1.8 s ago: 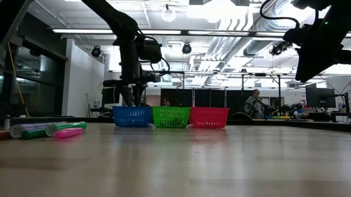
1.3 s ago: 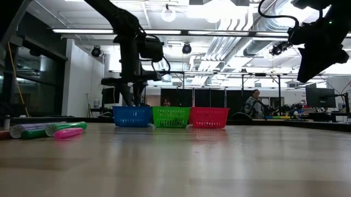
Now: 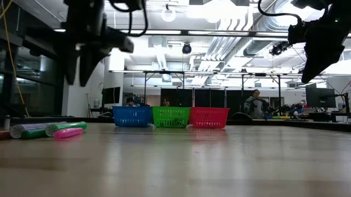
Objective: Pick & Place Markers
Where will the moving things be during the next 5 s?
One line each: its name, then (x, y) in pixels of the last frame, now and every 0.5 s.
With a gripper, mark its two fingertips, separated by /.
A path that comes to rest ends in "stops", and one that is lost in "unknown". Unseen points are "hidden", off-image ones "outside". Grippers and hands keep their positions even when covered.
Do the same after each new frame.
pink highlighter: (68, 133) (68, 133) (68, 133) (68, 133) (68, 133) (68, 133) (74, 132) (83, 131) (92, 130) (109, 126) (183, 76)
thick green glitter marker: (66, 129) (66, 129) (66, 129) (66, 129) (66, 129) (65, 129) (54, 129) (56, 129) (57, 129) (58, 129) (61, 129)
thick purple glitter marker: (37, 129) (37, 129) (37, 129) (35, 129) (33, 129) (30, 130) (16, 127) (12, 127) (8, 126) (5, 126) (8, 125)
white marker with green cap: (46, 132) (46, 132) (46, 132) (44, 132) (42, 132) (39, 132) (22, 131) stops
robot's left gripper: (72, 85)/(82, 86) (78, 97)/(90, 97) (88, 111)/(100, 110) (72, 116)/(86, 116) (65, 116)/(79, 116) (62, 128)/(76, 129) (60, 139)/(74, 141) (61, 140)/(72, 141) (66, 141)/(71, 141) (104, 130)/(108, 130) (185, 85)/(188, 83)
robot's right gripper: (305, 82)/(305, 83) (304, 82)/(305, 83) (303, 82)/(304, 83) (303, 82)/(303, 83) (303, 82)/(304, 83) (303, 82)/(304, 83) (303, 82)/(304, 83) (303, 82)/(303, 83) (303, 82)/(303, 83) (302, 81)/(302, 82) (274, 55)/(274, 59)

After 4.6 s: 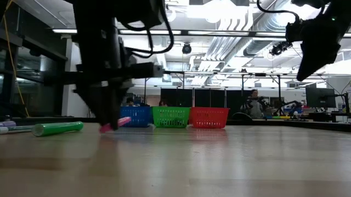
pink highlighter: (115, 124) (193, 68) (229, 28) (235, 18) (236, 15) (236, 16) (236, 25) (235, 37) (222, 63) (209, 90) (211, 107)
robot's left gripper: (111, 128)/(115, 128) (196, 75)/(198, 73) (235, 21)/(236, 18) (235, 20)/(237, 17) (235, 19)/(237, 17) (236, 19)/(237, 17) (234, 22)/(240, 15) (215, 40)/(221, 33) (177, 51)/(182, 47) (154, 63)/(157, 61) (157, 58)/(158, 53)
robot's right gripper: (300, 80)/(301, 81) (271, 50)/(270, 54) (256, 15)/(254, 21) (244, 6)/(240, 18) (232, 4)/(229, 17) (229, 7)/(228, 10) (228, 13)/(228, 15) (230, 31)/(230, 33) (219, 60)/(218, 60) (202, 93)/(201, 92) (212, 111)/(210, 110)

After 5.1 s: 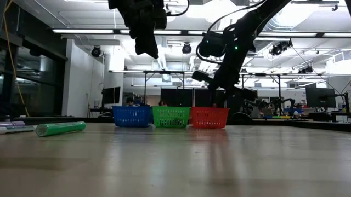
robot's left gripper: (157, 57)/(157, 53) (158, 55)/(158, 50) (150, 60)/(150, 56) (141, 68)/(142, 66) (127, 74)/(130, 73) (110, 86)/(115, 85) (97, 94)/(104, 94) (81, 98)/(90, 98) (72, 109)/(82, 110) (66, 110)/(76, 112) (62, 120)/(73, 122)
robot's right gripper: (214, 113)/(212, 112) (216, 114)/(213, 112) (205, 102)/(201, 98) (203, 80)/(203, 76) (213, 56)/(215, 55) (214, 48)/(215, 51) (223, 52)/(224, 55) (224, 53)/(224, 55) (225, 53)/(224, 55) (233, 57)/(232, 60) (245, 64)/(243, 67)

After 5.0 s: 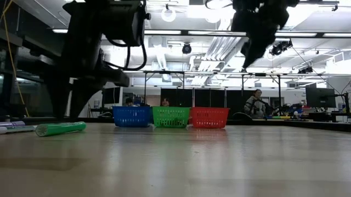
thick green glitter marker: (61, 129) (61, 129) (61, 129) (67, 129) (72, 129) (79, 125) (117, 105) (147, 82) (143, 88) (137, 101) (134, 110)
robot's left gripper: (62, 120)/(73, 122) (61, 120)/(72, 122) (54, 124)/(77, 127) (43, 141)/(62, 145) (47, 144)/(54, 146) (69, 133)/(76, 134) (115, 110)/(121, 109) (146, 84)/(151, 83) (140, 91)/(144, 90) (134, 105)/(138, 105) (130, 112)/(133, 113)
robot's right gripper: (245, 64)/(243, 67) (267, 90)/(264, 93) (266, 92)/(263, 94) (265, 91)/(262, 94) (266, 92)/(263, 94) (266, 92)/(263, 94) (266, 89)/(263, 91) (260, 72)/(258, 75) stops

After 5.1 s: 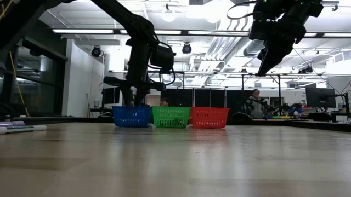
robot's left gripper: (129, 112)/(134, 113) (128, 111)/(136, 112) (139, 94)/(147, 95) (115, 65)/(123, 67) (84, 66)/(93, 69) (53, 89)/(65, 92) (35, 109)/(49, 112) (13, 92)/(27, 95) outside outside outside
robot's right gripper: (260, 74)/(259, 76) (261, 74)/(259, 76) (269, 77)/(267, 80) (270, 78)/(268, 80) (272, 78)/(270, 80) (272, 78)/(270, 80) (272, 78)/(270, 80) (271, 78)/(269, 80) (271, 78)/(269, 80) (271, 78)/(269, 80) (279, 90)/(277, 92)

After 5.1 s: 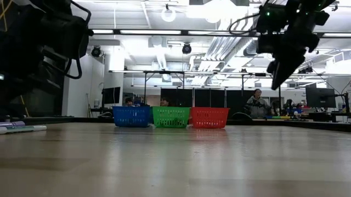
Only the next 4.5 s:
robot's left gripper: outside outside outside outside outside outside outside outside outside/(12, 118) (7, 121)/(25, 122)

